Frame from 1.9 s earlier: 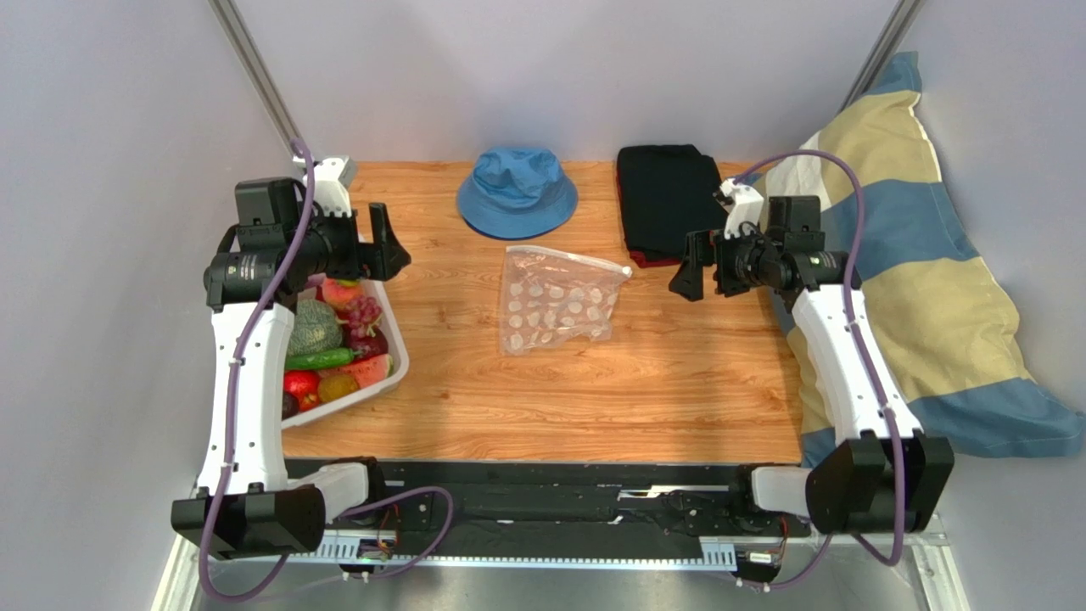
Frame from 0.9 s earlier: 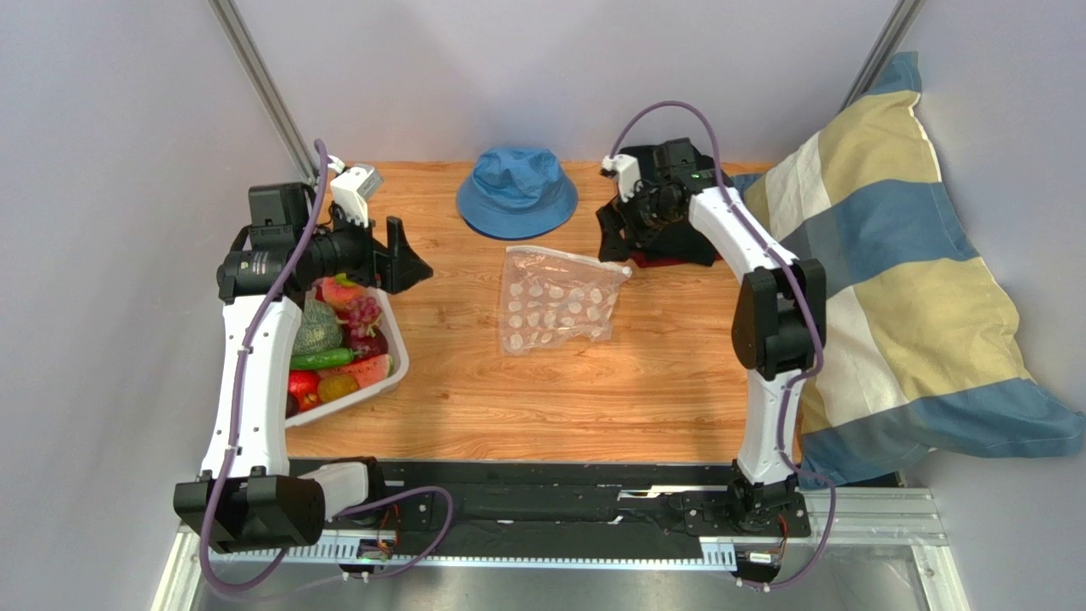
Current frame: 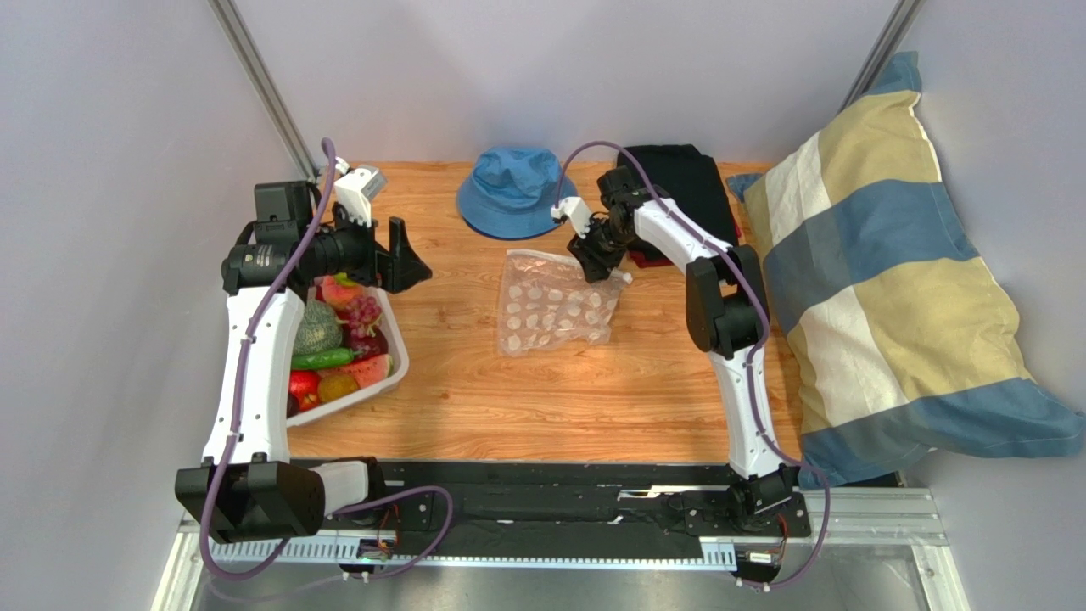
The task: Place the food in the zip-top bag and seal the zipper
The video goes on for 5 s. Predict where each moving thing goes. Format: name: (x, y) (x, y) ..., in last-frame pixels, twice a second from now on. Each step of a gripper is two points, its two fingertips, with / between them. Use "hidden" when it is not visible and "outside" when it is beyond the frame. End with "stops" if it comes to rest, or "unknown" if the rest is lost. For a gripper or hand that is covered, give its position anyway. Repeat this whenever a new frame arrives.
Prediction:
clear dotted zip-top bag: (558, 302) (550, 289) (539, 278) (529, 281) (523, 289) (518, 297) (515, 304) (519, 290) (530, 291) (533, 286) (522, 300)
robot's left gripper: (394, 258)/(430, 271) (393, 264)/(430, 262) (444, 262)/(482, 249) (458, 272)/(493, 252) (477, 273)/(511, 253) (507, 265)/(533, 249) (517, 260)/(520, 258) (521, 264)/(521, 264) (528, 268)/(528, 268) (528, 270)/(528, 270) (527, 281)/(527, 281)
robot's right gripper: (591, 280)/(597, 268) (598, 258)/(598, 258) (577, 276)/(577, 276) (571, 278)/(571, 278) (561, 284)/(561, 284) (553, 288)/(553, 288) (550, 291)/(550, 291) (530, 284)/(569, 258) (518, 291)/(549, 271) (531, 283)/(547, 272) (547, 275)/(561, 267)

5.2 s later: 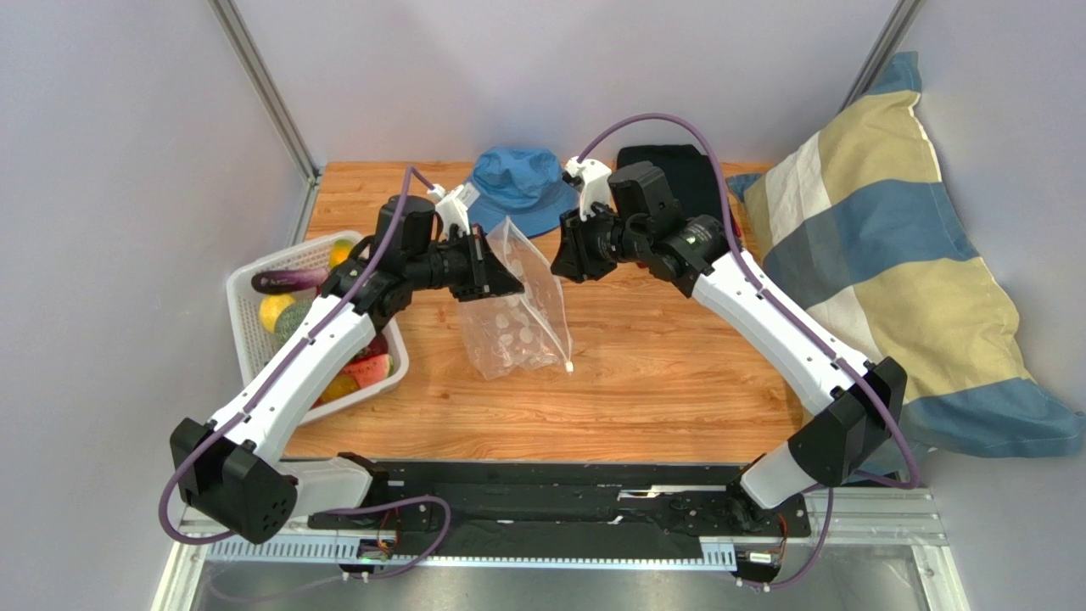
clear dotted zip-top bag: (516, 309) (518, 309) (541, 286) (529, 313) (521, 319) (573, 288) (571, 307) (553, 309) (531, 309) (497, 315) (496, 314)
red grape bunch: hidden hidden (361, 314) (361, 314) (361, 314) (361, 314) (360, 314) (362, 291) (435, 260) (465, 282) (496, 314)
robot's left gripper: (524, 287)/(524, 287) (524, 287)/(524, 287) (472, 282)/(472, 282) (460, 296)/(460, 296) (379, 269)/(410, 284) (348, 294)/(381, 319) (349, 304)/(373, 325) (361, 280)/(361, 280) (427, 243)/(427, 243) (469, 278)/(473, 280) (426, 276)/(455, 296)
robot's right gripper: (553, 269)/(562, 264) (537, 289)/(553, 277) (585, 280)/(585, 280) (563, 306)/(563, 306) (549, 305)/(549, 305) (590, 284)/(590, 284) (567, 310)/(567, 310) (534, 308)/(534, 308) (515, 306)/(515, 306) (499, 304)/(499, 304) (505, 297)/(505, 297)

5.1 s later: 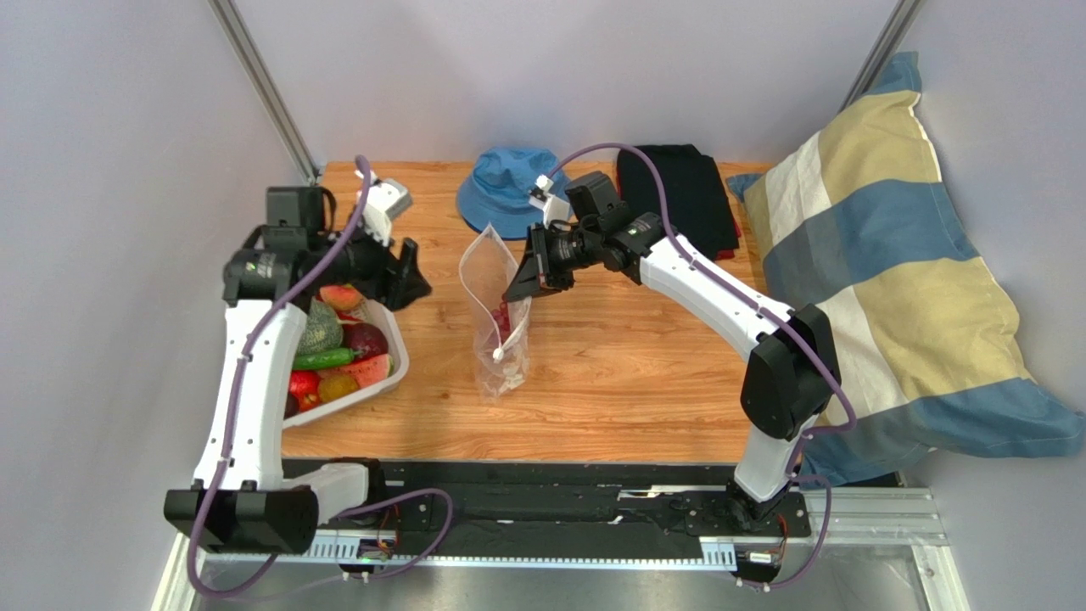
clear dotted zip-top bag: (497, 314) (501, 316) (508, 312) (510, 310) (514, 308) (532, 311) (542, 321) (536, 328) (544, 330) (551, 329) (561, 335)
red grape bunch: (501, 319) (502, 317) (508, 310) (510, 309) (514, 309) (539, 321) (559, 339) (556, 340) (561, 341) (571, 337) (581, 335)
green netted melon: (310, 328) (310, 328) (310, 328) (311, 328) (313, 324) (317, 310) (332, 274) (407, 263) (518, 286) (515, 287) (529, 307)
robot's left gripper: (402, 267)/(430, 288) (347, 269)/(356, 289) (350, 306)/(350, 322) (352, 314)/(350, 331) (351, 329)/(351, 329) (348, 294)/(348, 294) (357, 263)/(357, 263) (427, 208)/(427, 208) (526, 237)/(526, 237) (511, 242)/(511, 242) (540, 269)/(540, 269)
robot's right gripper: (506, 297)/(506, 297) (510, 303)/(510, 303) (520, 298)/(520, 298) (521, 297)/(521, 297) (524, 292)/(524, 292) (543, 290)/(543, 290) (521, 311)/(521, 311) (517, 310)/(517, 310) (537, 312)/(537, 312) (546, 306)/(546, 306) (563, 298)/(563, 298)

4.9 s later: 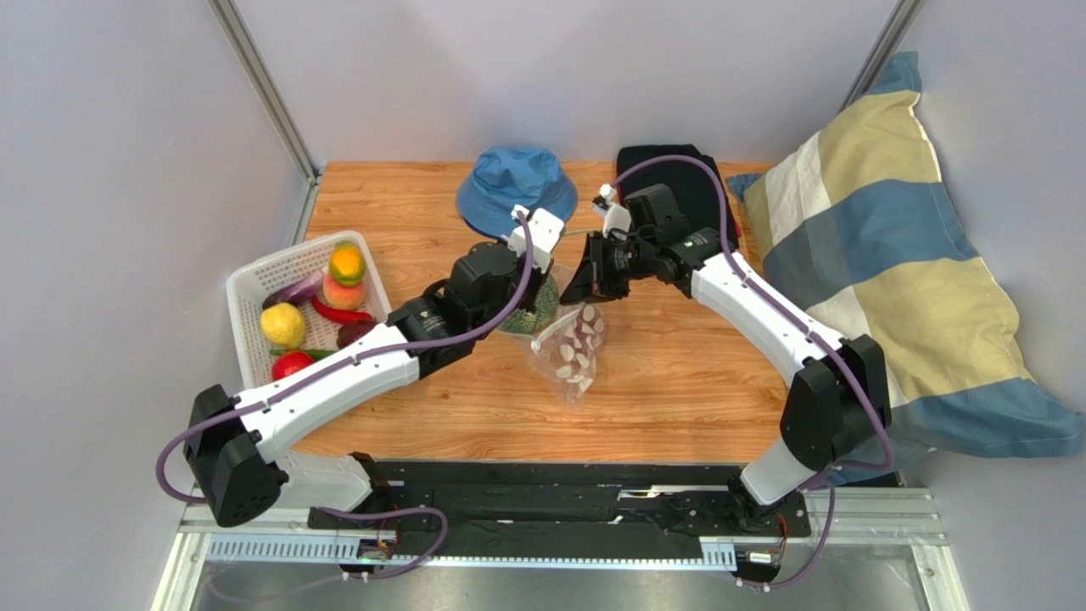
clear dotted zip-top bag: (560, 334) (564, 334) (566, 329) (562, 324) (549, 308) (548, 304) (550, 309) (543, 297) (535, 320) (536, 338) (536, 339)
red grape bunch: (580, 334) (585, 339) (589, 346) (579, 342) (557, 331) hidden (553, 266) (535, 274) (529, 308) (547, 323) (549, 324)
green netted melon: (528, 305) (541, 316) (558, 316) (553, 312) (546, 298) (547, 304) (548, 322) (541, 326) (533, 358) (558, 371) (561, 371)
robot's left gripper: (544, 264)/(544, 264) (534, 275)/(554, 289) (476, 271)/(510, 285) (498, 315)/(510, 318) (516, 259)/(516, 259) (512, 264)/(512, 264) (519, 263)/(519, 263) (508, 267)/(508, 267) (509, 292)/(509, 292) (443, 286)/(477, 300) (344, 306)/(377, 324)
robot's right gripper: (561, 300)/(561, 300) (566, 297)/(566, 297) (575, 295)/(575, 295) (576, 296)/(576, 296) (582, 270)/(582, 270) (588, 271)/(588, 271) (579, 287)/(579, 287) (584, 272)/(584, 272) (566, 303)/(566, 303) (558, 316)/(558, 316) (561, 310)/(561, 310)

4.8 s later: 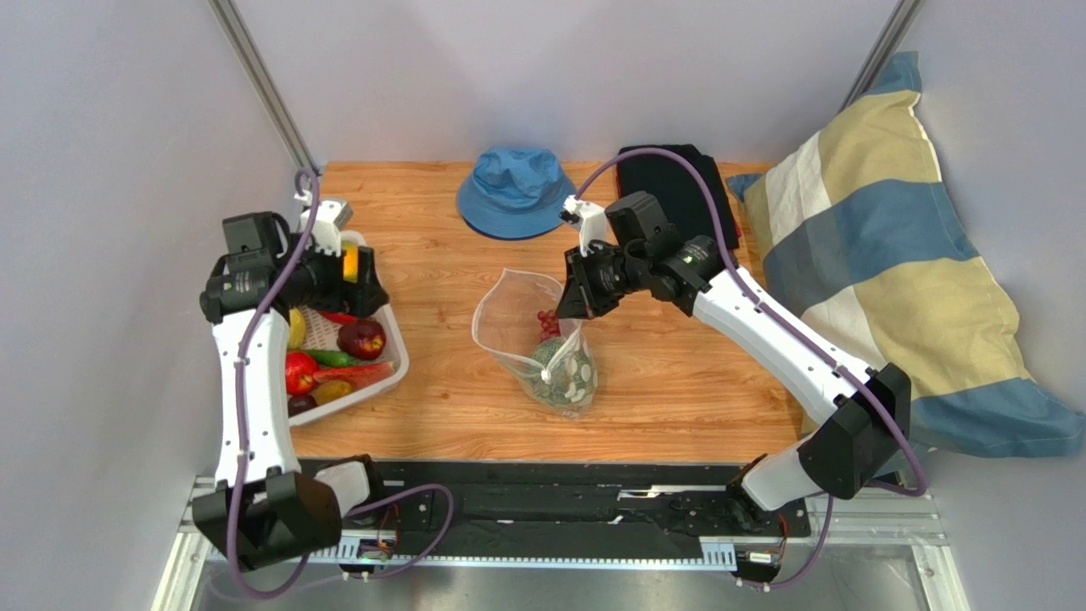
clear dotted zip-top bag: (536, 339) (536, 338) (538, 338) (537, 335) (542, 330) (550, 320) stops
green netted melon: (560, 372) (562, 370) (562, 370) (555, 365) (553, 358) (556, 350) stops
dark red apple: (361, 338) (363, 339) (365, 341) (419, 300) (493, 282) (537, 286) (537, 295) stops
watermelon slice: (356, 372) (356, 372) (356, 372) (356, 369) (356, 367) (356, 367) (356, 367) (356, 367) (358, 363) (366, 353) (368, 350)
robot's left gripper: (348, 287)/(390, 297) (351, 311)/(370, 342) (362, 326)/(369, 358) (352, 281)/(367, 318) (495, 262)/(503, 307) (521, 255)/(544, 292) (391, 214)/(432, 234) (277, 287)/(325, 297) (264, 304)/(303, 329) (269, 297)/(303, 323) (283, 311)/(312, 338)
robot's right gripper: (558, 313)/(558, 313) (561, 309)/(561, 309) (563, 309)/(563, 309) (548, 306)/(548, 306) (565, 288)/(565, 288) (572, 281)/(572, 281) stops

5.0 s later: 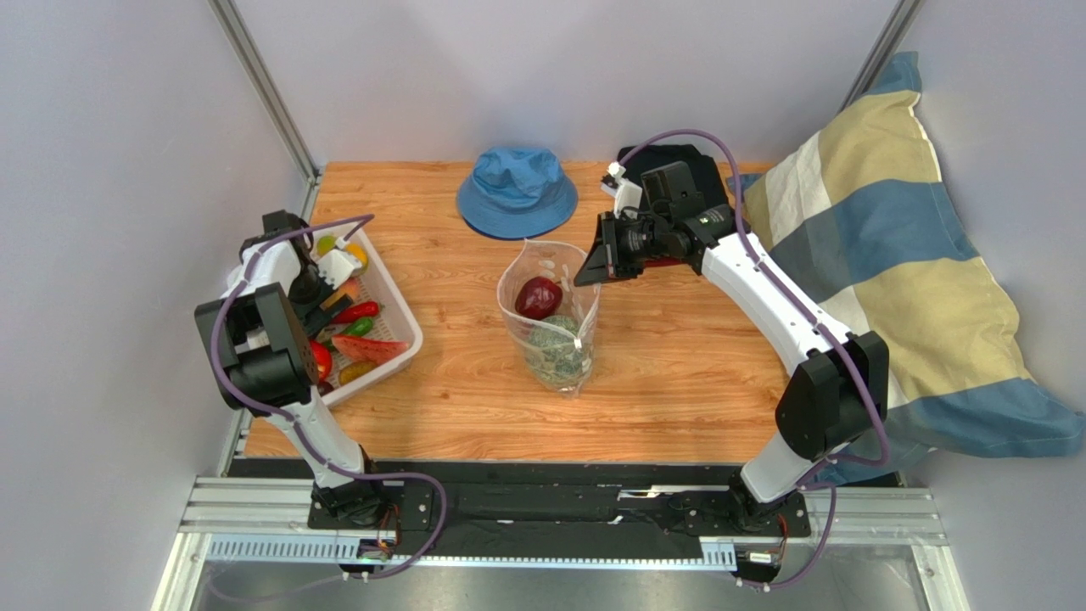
yellow pear: (300, 311) (297, 295) (431, 224) (554, 278) (557, 294) (557, 294) (550, 295) (551, 295) (548, 296) (546, 300) (556, 299)
watermelon slice: (368, 350) (368, 351) (368, 351) (368, 351) (368, 351) (368, 351) (370, 351) (357, 324) (425, 239) (566, 280) (566, 327)
robot's left gripper: (283, 312)/(312, 339) (278, 286)/(306, 310) (445, 201)/(467, 239) (538, 258)/(557, 296) (378, 254)/(414, 276) (335, 323)/(359, 345) (363, 327)/(374, 353) (358, 321)/(361, 328) (480, 227)/(480, 237) (574, 272)/(571, 280) (564, 326)/(561, 334)

